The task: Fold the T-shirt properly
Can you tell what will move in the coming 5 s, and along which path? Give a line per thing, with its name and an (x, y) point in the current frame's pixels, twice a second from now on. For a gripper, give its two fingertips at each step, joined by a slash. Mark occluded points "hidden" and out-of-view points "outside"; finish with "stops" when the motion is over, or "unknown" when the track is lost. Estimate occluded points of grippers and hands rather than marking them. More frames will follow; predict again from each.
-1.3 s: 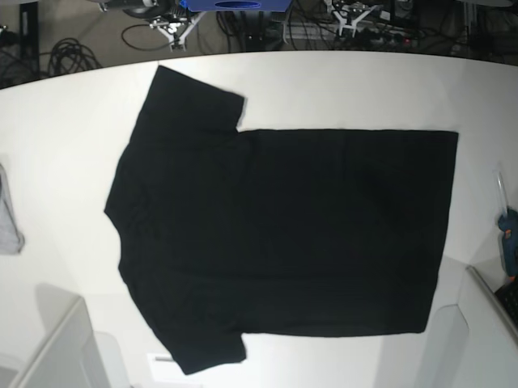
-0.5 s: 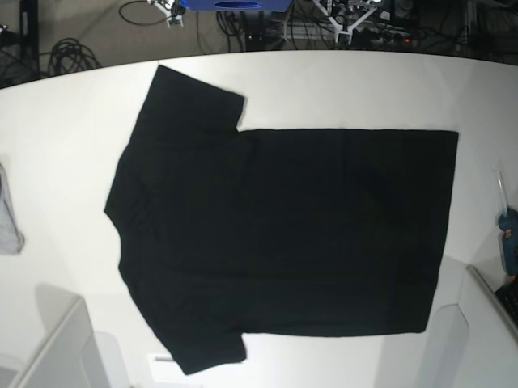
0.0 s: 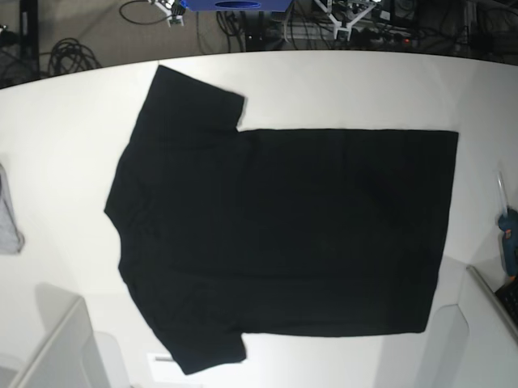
robot's left gripper: (347, 13)/(325, 9) (336, 11)/(336, 11) outside outside (391, 1)/(391, 1) (416, 37)/(415, 37) (451, 89)/(451, 89) (483, 93)/(482, 93) (487, 93)/(459, 99) (470, 109)/(449, 118) (457, 135)/(442, 147)
robot's right gripper: outside outside outside outside (116, 12)/(115, 12) (98, 68)/(98, 68) (114, 118)/(106, 114) (139, 125)/(128, 115) (156, 123)/(143, 114) (154, 115)/(154, 115) (155, 115)/(155, 114)

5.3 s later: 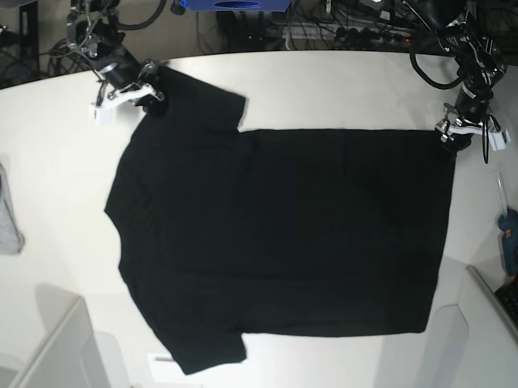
black T-shirt: (271, 225) (268, 218) (267, 209) (269, 188) (272, 185) (275, 192) (278, 209) (280, 217) (281, 222) (282, 226) (282, 226)
robot's left gripper: (454, 144)/(441, 157) (424, 152)/(424, 152) (423, 124)/(423, 124) (422, 93)/(422, 94) (419, 95)/(419, 95) (425, 122)/(425, 122) (428, 145)/(428, 145) (430, 159)/(430, 159) (432, 171)/(432, 171) (436, 182)/(436, 182) (435, 191)/(435, 191)
robot's right gripper: (155, 115)/(155, 114) (150, 114)/(150, 114) (135, 101)/(134, 101) (138, 78)/(138, 78) (139, 98)/(138, 98) (136, 147)/(135, 147) (134, 178)/(134, 177) (132, 196)/(132, 196) (133, 206)/(133, 206) (146, 219)/(146, 219) (146, 223)/(146, 223)

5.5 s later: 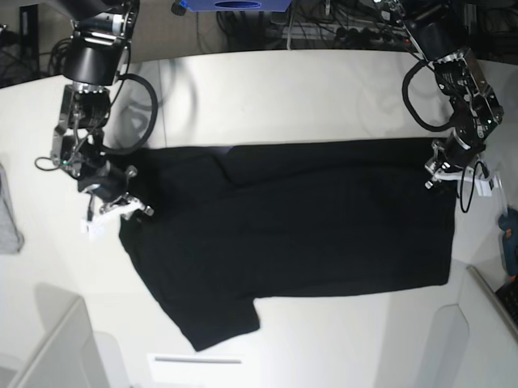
black T-shirt: (282, 226) (282, 226) (281, 226) (281, 226) (281, 226) (281, 226) (277, 219) (273, 213) (268, 200) (267, 182) (266, 167)
robot's left gripper: (442, 186)/(430, 197) (448, 205)/(432, 220) (470, 137)/(456, 153) (466, 130)/(451, 145) (459, 147)/(446, 164) (452, 154)/(441, 171) (441, 159)/(440, 160) (437, 148)/(436, 149) (436, 132)/(435, 133) (437, 113)/(436, 114) (437, 93)/(435, 94)
robot's right gripper: (149, 225)/(142, 220) (114, 227)/(106, 220) (99, 163)/(90, 150) (115, 163)/(108, 147) (115, 170)/(109, 155) (115, 173)/(109, 157) (116, 168)/(115, 167) (105, 164)/(104, 163) (98, 137)/(97, 136) (94, 119)/(93, 118) (94, 98)/(94, 97)

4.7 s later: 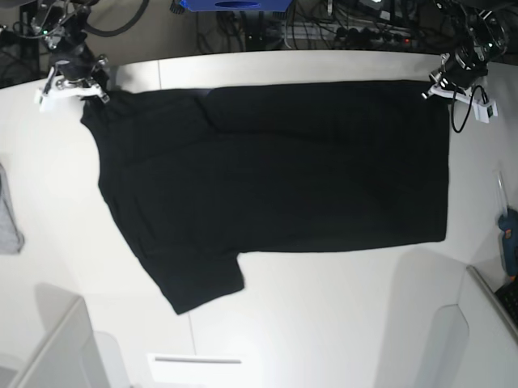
black T-shirt: (266, 174) (266, 162) (266, 154) stops
robot's left gripper: (437, 104)/(435, 105) (435, 91)/(433, 91) (434, 82)/(433, 83) (434, 81)/(433, 82) (492, 80)/(468, 97) (495, 128)/(495, 128) (468, 173)/(468, 173) stops
robot's right gripper: (95, 109)/(94, 108) (94, 95)/(93, 93) (95, 88)/(94, 87) (95, 88)/(94, 87) (73, 91)/(67, 79) (85, 168)/(74, 159) (113, 223)/(113, 223) (124, 266)/(124, 266) (148, 284)/(129, 272) (158, 270)/(136, 263) (164, 265)/(152, 262)

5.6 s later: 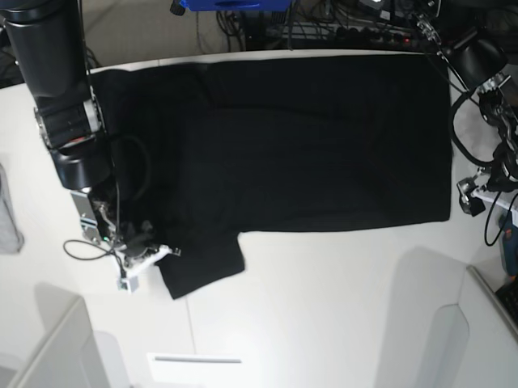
black T-shirt: (267, 153) (267, 153) (267, 153) (267, 153) (267, 152) (267, 152) (265, 150) (263, 144) (261, 129) (261, 120) (263, 116)
robot's left gripper: (497, 190)/(465, 208) (470, 198)/(438, 215) (452, 216)/(425, 228) (449, 216)/(431, 225) (435, 218)/(434, 219) (446, 221)/(444, 222) (454, 207)/(452, 208) (452, 194)/(451, 194) (450, 165)/(449, 165) (448, 141)/(447, 141) (453, 128)/(451, 128)
robot's right gripper: (159, 262)/(158, 262) (159, 262)/(158, 262) (159, 262)/(158, 262) (157, 262)/(156, 262) (156, 263)/(155, 262) (153, 266)/(152, 266) (137, 263)/(136, 262) (120, 249)/(119, 249) (111, 219)/(110, 219) (99, 196)/(98, 196) (102, 170)/(101, 169)

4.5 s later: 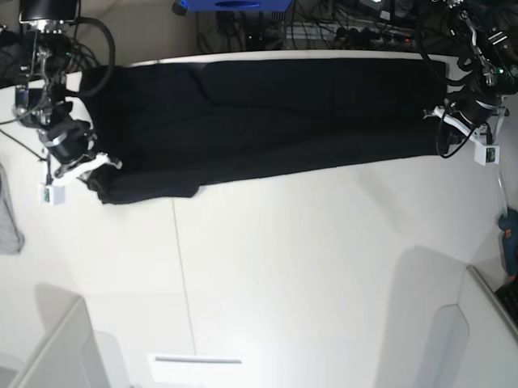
black T-shirt: (261, 120) (263, 116) (264, 112) (264, 112) (264, 112) (264, 112) (264, 113) (263, 129) (260, 137) stops
robot's left gripper: (448, 141)/(447, 141) (453, 128)/(451, 128) (453, 123)/(452, 123) (451, 113)/(450, 113) (465, 113)/(436, 113) (443, 123)/(443, 123) (430, 107)/(430, 107) (419, 137)/(418, 137) (443, 127)/(443, 127) (469, 142)/(456, 146) (454, 121)/(423, 133)
robot's right gripper: (99, 196)/(98, 196) (102, 170)/(101, 169) (100, 141)/(99, 140) (106, 132)/(105, 131) (109, 124)/(99, 120) (95, 145)/(95, 145) (109, 135)/(109, 135) (106, 152)/(106, 152) (99, 159)/(99, 159) (92, 173)/(91, 173) (112, 174)/(111, 173)

